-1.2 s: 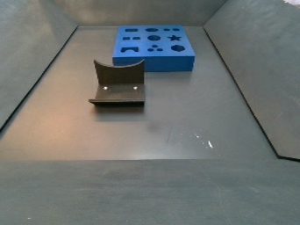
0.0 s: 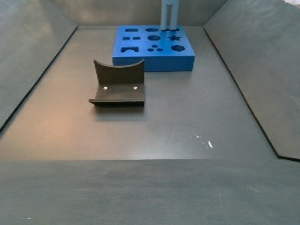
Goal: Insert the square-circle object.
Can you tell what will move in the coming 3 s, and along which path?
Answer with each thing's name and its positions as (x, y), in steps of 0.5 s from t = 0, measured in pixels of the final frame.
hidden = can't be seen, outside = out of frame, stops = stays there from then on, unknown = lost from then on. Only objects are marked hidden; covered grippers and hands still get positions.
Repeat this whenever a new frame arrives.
light blue two-pronged peg: (170, 7) (171, 7) (173, 7) (173, 8) (174, 10) (176, 13) (177, 14)

